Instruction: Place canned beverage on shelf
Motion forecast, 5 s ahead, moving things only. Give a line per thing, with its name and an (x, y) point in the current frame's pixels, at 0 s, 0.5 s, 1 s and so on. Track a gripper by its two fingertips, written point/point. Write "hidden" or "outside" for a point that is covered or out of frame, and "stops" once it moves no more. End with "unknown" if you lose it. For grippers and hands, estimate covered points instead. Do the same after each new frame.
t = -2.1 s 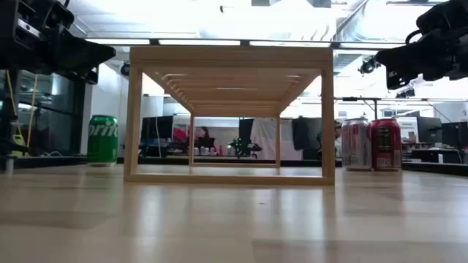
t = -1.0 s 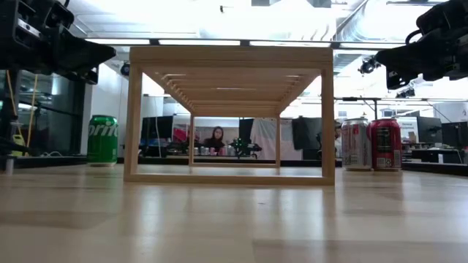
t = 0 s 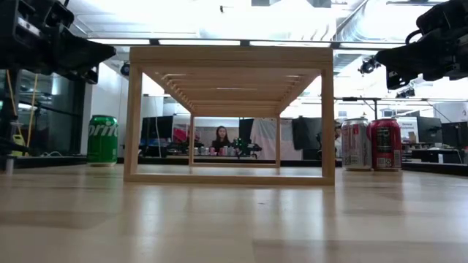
robot's left gripper: (116, 50)/(116, 50) outside (122, 36)/(122, 36) (117, 68)/(117, 68) (107, 78)/(119, 78) (87, 93)/(114, 96) (88, 119)/(116, 118) (87, 128)/(116, 125) (98, 125)/(126, 121) (99, 124)/(126, 121) (97, 126)/(130, 122)

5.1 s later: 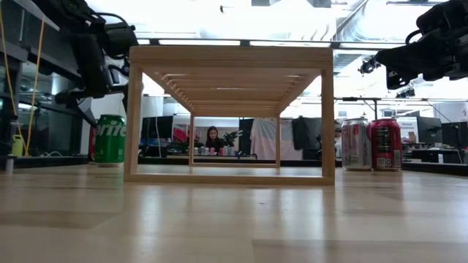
green Sprite can: (109, 141) (109, 141) (109, 141) (118, 130) (156, 46) hidden hidden hidden hidden hidden hidden
robot's left gripper: (98, 127)/(130, 122) (93, 135)/(127, 132) (99, 133)/(129, 129) (112, 121)/(135, 115) (157, 47)/(172, 34) (204, 60)/(209, 52) (208, 74)/(212, 65) (207, 78)/(213, 69) stops

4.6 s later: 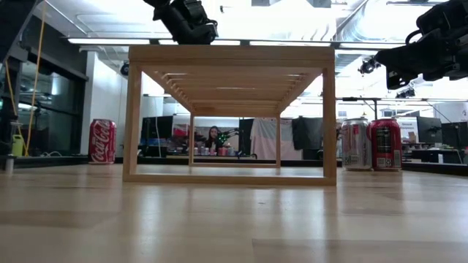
robot's left gripper: (209, 78)/(215, 69) (208, 78)/(214, 69) (207, 79)/(214, 68) (205, 67)/(210, 56) (188, 22)/(196, 3) (177, 6)/outside outside stops
robot's right gripper: (376, 58)/(376, 58) (376, 58)/(376, 58) (376, 58)/(376, 58) (376, 58)/(376, 58) (376, 58)/(376, 58) (375, 14)/(375, 14) outside outside outside outside/(402, 6) outside

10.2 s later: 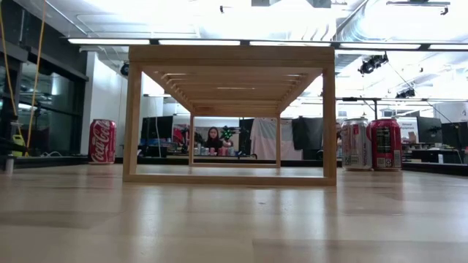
robot's left gripper: outside outside outside outside outside outside outside (174, 4)/outside (172, 1)/outside stops
robot's right gripper: outside outside outside outside outside outside (241, 15)/(253, 30) (229, 52)/(241, 59) (224, 56)/(238, 62) (224, 63)/(237, 68) (222, 62)/(237, 68)

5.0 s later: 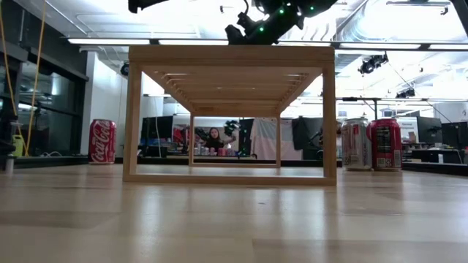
robot's right gripper: (222, 62)/(237, 68) (219, 54)/(234, 62) (238, 35)/(250, 43) (244, 67)/(245, 67) (245, 66)/(245, 66) (266, 27)/(266, 27) outside outside outside stops

